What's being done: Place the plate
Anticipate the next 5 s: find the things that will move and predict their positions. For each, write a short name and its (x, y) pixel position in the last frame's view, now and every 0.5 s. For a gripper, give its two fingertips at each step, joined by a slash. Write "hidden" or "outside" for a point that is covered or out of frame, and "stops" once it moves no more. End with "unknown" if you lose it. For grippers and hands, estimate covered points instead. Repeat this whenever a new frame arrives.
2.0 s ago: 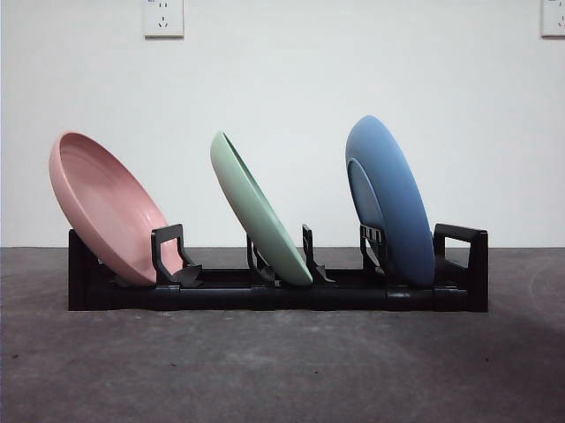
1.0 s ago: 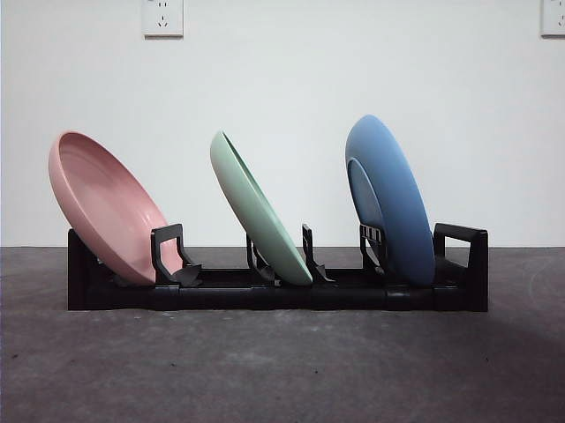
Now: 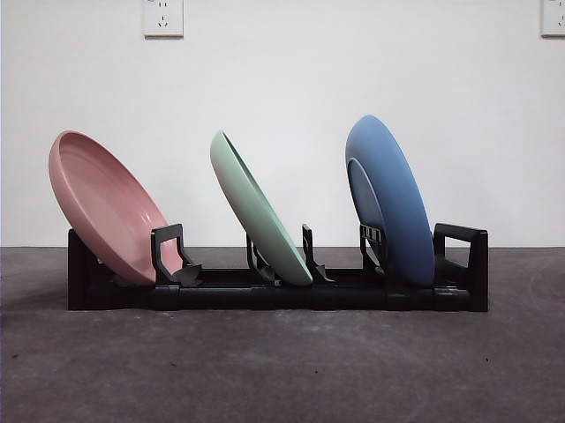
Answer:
blue plate: (391, 201) (391, 201) (391, 201) (391, 201) (391, 201) (388, 201) (419, 80) (421, 8) (418, 91) (314, 265) (268, 342)
left gripper: outside (56, 9)/(65, 6) (31, 32)/(37, 28) (39, 30)/(45, 26) stops
right gripper: outside (426, 3)/(433, 6) (465, 37)/(471, 41) (366, 66)/(404, 92) (338, 113)/(376, 127) (350, 124)/(366, 126) (364, 10)/(374, 6) outside (378, 21)/(388, 7) (303, 269)/(304, 250) (253, 363)/(253, 336)

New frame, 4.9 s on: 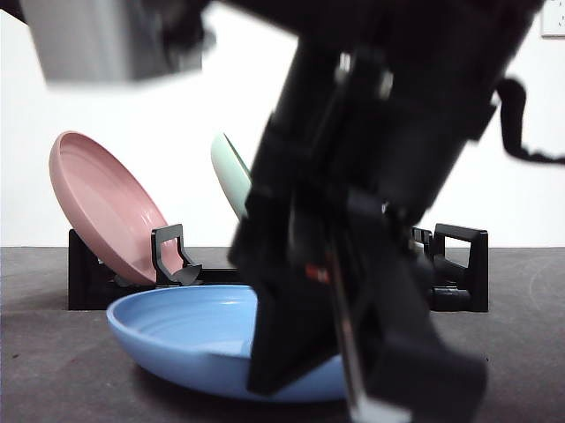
blue plate: (265, 340) (282, 350) stops
pink plate: (115, 209) (115, 209) (115, 209) (115, 209) (115, 209) (115, 209) (114, 205) (90, 116) (71, 80) (82, 130) (156, 224)
left gripper: (39, 30)/(45, 26) (40, 29)/(46, 26) (42, 31)/(49, 27) (43, 69)/(86, 64) (47, 107)/(111, 103) (58, 134)/(100, 137) (62, 139)/(75, 142) (26, 57)/(38, 60) outside outside outside
right gripper: (260, 390)/(258, 361) (233, 256)/(242, 236) (478, 55)/(517, 55) outside outside outside outside outside outside outside outside

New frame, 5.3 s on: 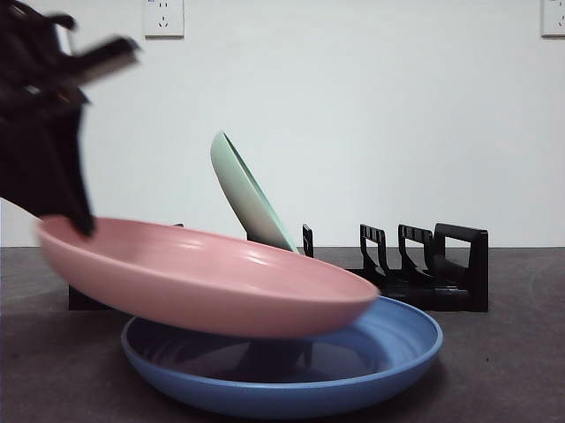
pink plate: (207, 278) (276, 332) stops
green plate: (260, 209) (260, 209) (260, 209) (260, 209) (260, 209) (260, 209) (260, 209) (254, 185) (238, 96) (246, 46) (282, 73)
left gripper: (72, 238)/(90, 235) (132, 308)/(150, 308) (70, 176)/(94, 168) outside outside outside outside outside outside outside outside
right gripper: outside outside outside (455, 34)/(499, 70) (366, 62)/(409, 94) (230, 104)/(271, 131) (199, 142)/(240, 160) (208, 125)/(224, 123) (208, 93)/(222, 89) outside (292, 33)/(298, 16)

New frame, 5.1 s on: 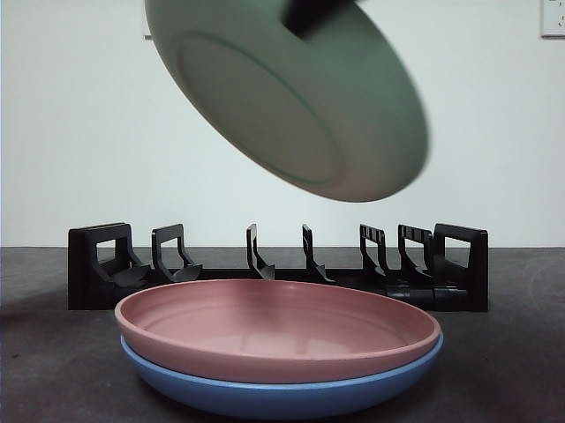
green plate: (286, 76) (287, 190) (280, 289) (282, 316) stops
right gripper: (292, 33)/(298, 16) (352, 201)/(345, 171) (364, 325)/(340, 270) (336, 257)/(325, 217) outside outside outside outside outside outside outside

